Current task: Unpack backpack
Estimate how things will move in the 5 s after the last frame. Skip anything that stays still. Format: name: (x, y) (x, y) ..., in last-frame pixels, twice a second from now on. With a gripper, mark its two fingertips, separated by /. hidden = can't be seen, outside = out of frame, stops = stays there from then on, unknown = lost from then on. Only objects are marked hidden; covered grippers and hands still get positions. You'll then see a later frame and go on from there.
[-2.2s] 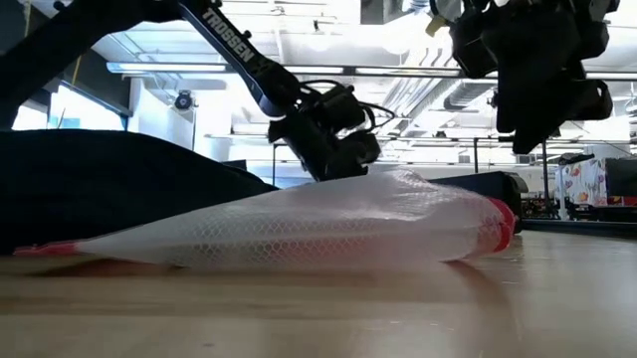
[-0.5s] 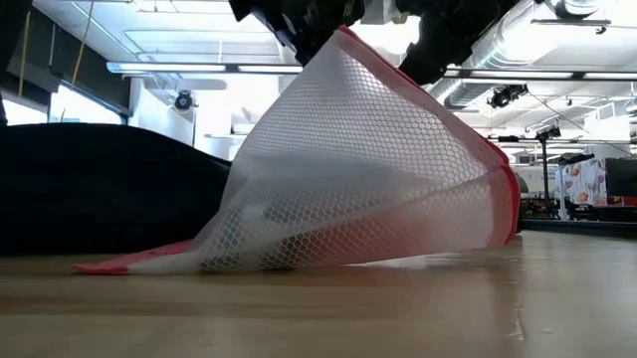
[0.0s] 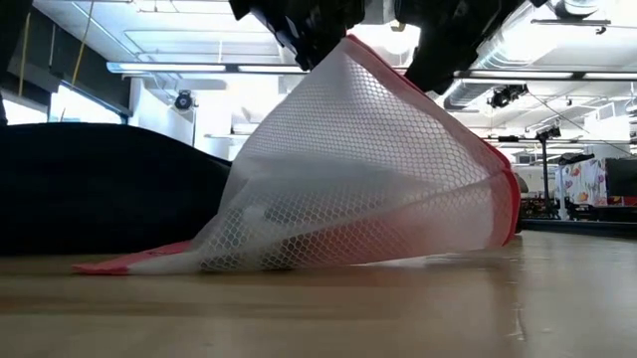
white mesh pouch with red trim: (356, 174) (359, 177) (362, 179) (352, 160) (345, 145) (347, 145) (350, 144) (375, 158) (406, 176) (437, 193) (444, 197)
robot's left gripper: (366, 92)/(366, 92) (363, 99)/(363, 99) (363, 90)/(363, 90) (358, 62)/(358, 62) (341, 45)/(341, 45) (338, 48)/(338, 48) (336, 46)/(336, 46) (325, 54)/(325, 54) (295, 127)/(296, 127) (275, 189)/(278, 182) (271, 213)/(279, 199)
robot's right gripper: (396, 102)/(396, 102) (409, 138)/(409, 138) (405, 90)/(405, 90) (372, 56)/(380, 73) (369, 40)/(375, 67) (456, 111)/(445, 125) (459, 181)/(458, 181) (507, 93)/(507, 93) (523, 127)/(523, 127) (517, 119)/(517, 119) (509, 113)/(509, 113)

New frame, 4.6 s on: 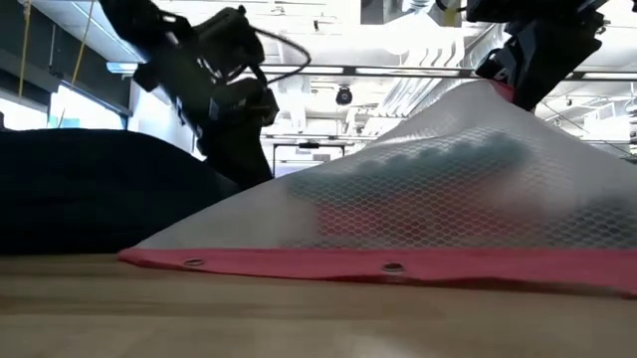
white mesh pouch with red trim: (443, 197) (444, 197) (445, 198) (421, 176) (384, 142) (365, 124) (362, 125) (356, 123) (353, 120) (358, 113) (361, 127)
black backpack: (105, 192) (107, 195) (109, 199) (113, 199) stops
robot's left gripper: (267, 198)/(272, 189) (278, 216)/(287, 201) (308, 230)/(317, 210) (324, 148)/(324, 148) (317, 24)/(317, 24) outside outside outside outside outside outside
robot's right gripper: (515, 118)/(515, 118) (509, 113)/(509, 113) (509, 114)/(509, 114) (512, 132)/(512, 132) (519, 108)/(514, 110) outside outside outside (342, 11)/(342, 11) (368, 30)/(368, 30) (428, 57)/(428, 57)

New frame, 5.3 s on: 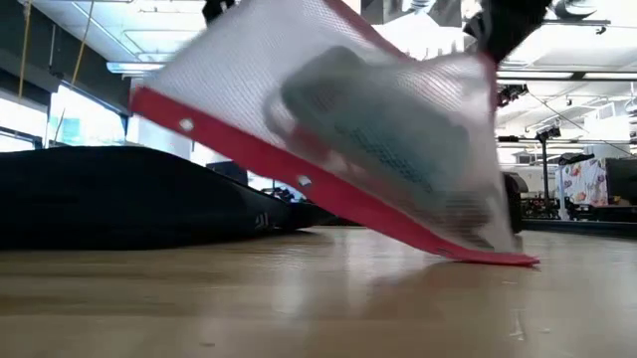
white mesh pouch with red trim: (347, 127) (352, 147) (422, 219) (478, 216) (478, 216) (448, 216) (418, 217) (392, 213) (397, 170) (394, 82) (400, 86)
black backpack: (117, 199) (117, 199) (117, 199) (117, 199) (117, 199) (117, 199) (117, 199) (117, 197) (118, 197) (145, 198) (261, 201)
robot's left gripper: outside outside outside (263, 4)/(263, 4) (379, 107)/(379, 107) (386, 227)/(386, 227) (353, 262)/(353, 262) (342, 218)/(342, 218) (254, 107)/(254, 107) (152, 209)/(152, 209) (318, 89)/(318, 89)
robot's right gripper: (471, 82)/(471, 82) (567, 143)/(567, 143) (587, 137)/(587, 137) (548, 117)/(545, 132) (499, 185)/(518, 209) (472, 204)/(493, 235) (430, 201)/(457, 246) (422, 201)/(427, 211) (434, 128)/(437, 135) (440, 64)/(442, 71) (441, 69)/(442, 76)

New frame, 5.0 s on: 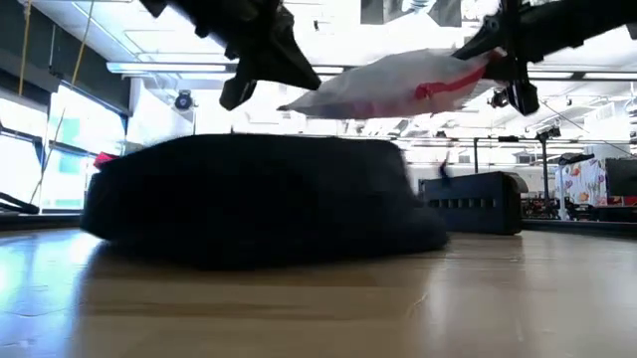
white mesh pouch with red trim: (400, 86) (432, 85) (421, 88) (409, 92) (402, 101) (410, 136) (408, 154) (400, 163) (360, 179) (313, 183) (279, 188)
black backpack: (261, 201) (311, 204) (309, 204) (308, 204) (308, 204) (317, 205) (318, 205) (327, 206) (327, 207) (288, 194) (233, 184)
robot's left gripper: (318, 89)/(318, 89) (270, 126)/(274, 122) (240, 173)/(251, 171) (214, 205)/(227, 198) (196, 223)/(209, 217) (213, 213)/(213, 213) (235, 117)/(235, 117) (171, 171)/(175, 168) (208, 208)/(211, 204) (239, 179)/(239, 175) (193, 113)/(192, 111)
robot's right gripper: (441, 69)/(442, 76) (470, 55)/(473, 62) (463, 68)/(468, 76) (438, 55)/(443, 63) (449, 64)/(456, 72) (442, 113)/(449, 119) (415, 132)/(421, 138) (414, 141)/(420, 146) (369, 158)/(374, 163) (315, 160)/(320, 165) (277, 201)/(293, 216)

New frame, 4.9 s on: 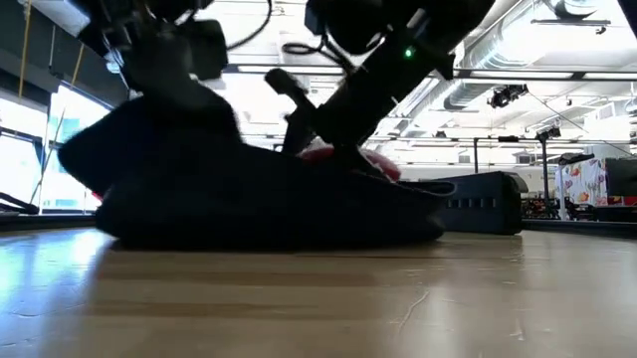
white mesh pouch with red trim: (284, 187) (261, 194) hidden hidden (284, 196) (284, 196) (284, 196) hidden hidden hidden hidden
black backpack: (241, 185) (201, 179) (213, 179) (224, 183) (233, 187) (235, 189) (240, 189) (257, 187) (251, 178) (237, 165) (217, 154)
robot's left gripper: (200, 119)/(200, 117) (192, 95)/(191, 93) (224, 97)/(224, 95) (174, 161)/(174, 161) (178, 74)/(178, 74) (253, 116)/(253, 116) (308, 48)/(308, 48) (279, 168)/(279, 168) (231, 211)/(231, 211) (200, 185)/(200, 185) (182, 108)/(182, 108)
robot's right gripper: (281, 190)/(289, 198) (259, 154)/(294, 187) (342, 102)/(374, 113) (409, 178)/(434, 178) (405, 188)/(407, 188) (385, 114)/(385, 114) (403, 164)/(416, 163) (409, 210)/(417, 209) (405, 134)/(405, 134) (419, 111)/(419, 111) (362, 65)/(380, 82)

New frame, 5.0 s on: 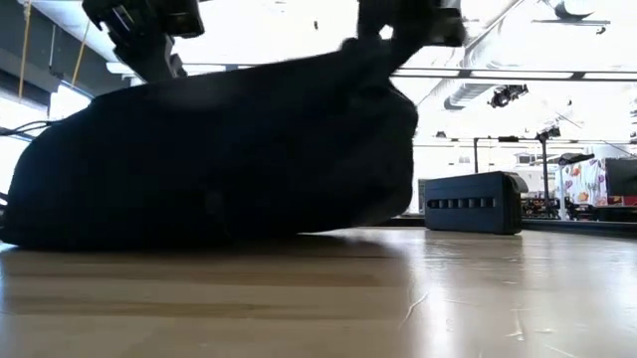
white mesh pouch with red trim: hidden hidden hidden hidden hidden (279, 199) (299, 201) (299, 201) (297, 201) (285, 201) (272, 201)
black backpack: (217, 154) (154, 174) (149, 188) (152, 186) (164, 179) (226, 170) (233, 195) (229, 201) (228, 203) (224, 202) (222, 205)
robot's left gripper: (182, 108)/(182, 108) (122, 180)/(122, 180) (169, 171)/(169, 171) (118, 172)/(118, 172) (119, 184)/(119, 184) (183, 143)/(183, 143) (200, 105)/(200, 105) (204, 107)/(204, 107) (210, 110)/(210, 110) (217, 114)/(217, 114) (228, 111)/(228, 111)
robot's right gripper: (362, 65)/(380, 82) (244, 33)/(255, 64) (307, 86)/(293, 86) (337, 193)/(315, 182) (353, 190)/(353, 190) (399, 3)/(399, 3) (352, 79)/(352, 79) (344, 141)/(344, 141) (349, 128)/(365, 129) (407, 105)/(423, 107) (355, 105)/(375, 108)

